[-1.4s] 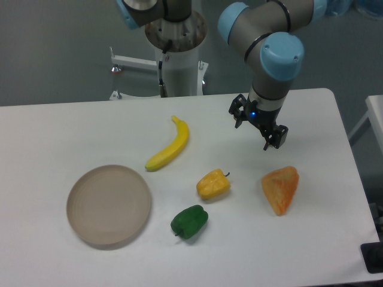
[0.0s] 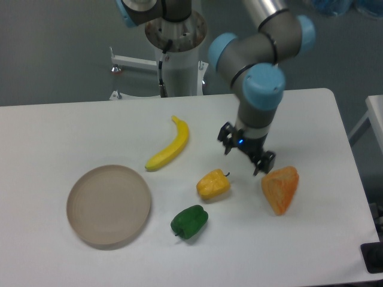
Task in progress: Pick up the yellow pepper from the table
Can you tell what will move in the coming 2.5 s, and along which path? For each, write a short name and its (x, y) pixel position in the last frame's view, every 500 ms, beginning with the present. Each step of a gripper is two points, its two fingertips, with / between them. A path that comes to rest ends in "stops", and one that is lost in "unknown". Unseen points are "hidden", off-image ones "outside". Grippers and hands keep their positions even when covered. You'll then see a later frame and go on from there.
yellow pepper: (213, 185) (213, 185) (211, 186) (216, 176) (230, 158) (244, 144)
gripper: (257, 172)/(229, 153) (231, 194)/(208, 173) (225, 195)/(203, 174) (216, 182)/(213, 179) (239, 152)/(235, 150) (252, 148)/(249, 145)

